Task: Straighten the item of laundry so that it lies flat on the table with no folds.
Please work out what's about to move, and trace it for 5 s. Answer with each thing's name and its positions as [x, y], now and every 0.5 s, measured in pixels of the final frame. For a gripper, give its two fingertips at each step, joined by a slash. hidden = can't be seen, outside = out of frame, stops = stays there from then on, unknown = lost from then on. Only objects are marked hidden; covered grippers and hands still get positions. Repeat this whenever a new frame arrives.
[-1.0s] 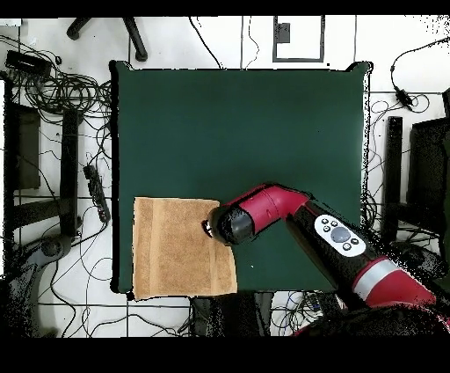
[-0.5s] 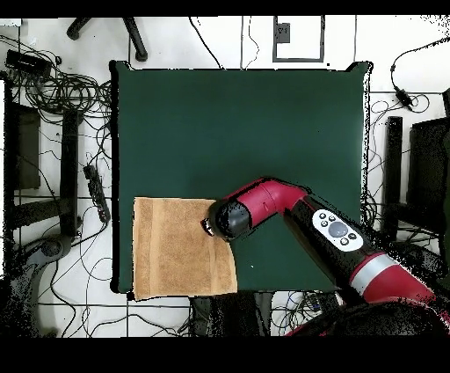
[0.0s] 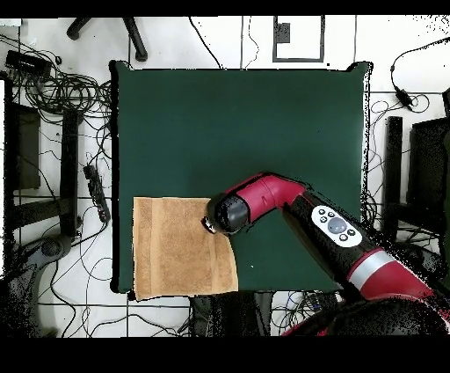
tan towel: [183, 246] [184, 246] [184, 243] [186, 239] [190, 230] [195, 220] [198, 209] [201, 203] stops
gripper: [217, 219]/[217, 219] [217, 217]/[217, 217] [217, 214]/[217, 214] [218, 204]/[218, 204] [219, 191]/[219, 191] [221, 176]/[221, 176] [224, 166]/[224, 166] [225, 157]/[225, 157] [225, 157]/[225, 157] [223, 160]/[226, 154] [222, 162]/[227, 151]

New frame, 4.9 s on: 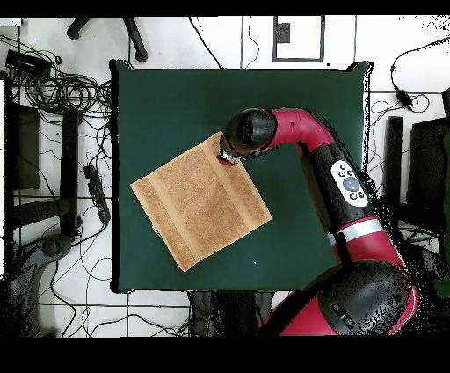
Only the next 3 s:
gripper: [222, 162]/[227, 151] [228, 161]/[233, 150] [247, 159]/[253, 146] [253, 164]/[259, 150] [254, 183]/[261, 169] [260, 217]/[271, 204] [271, 233]/[285, 220]

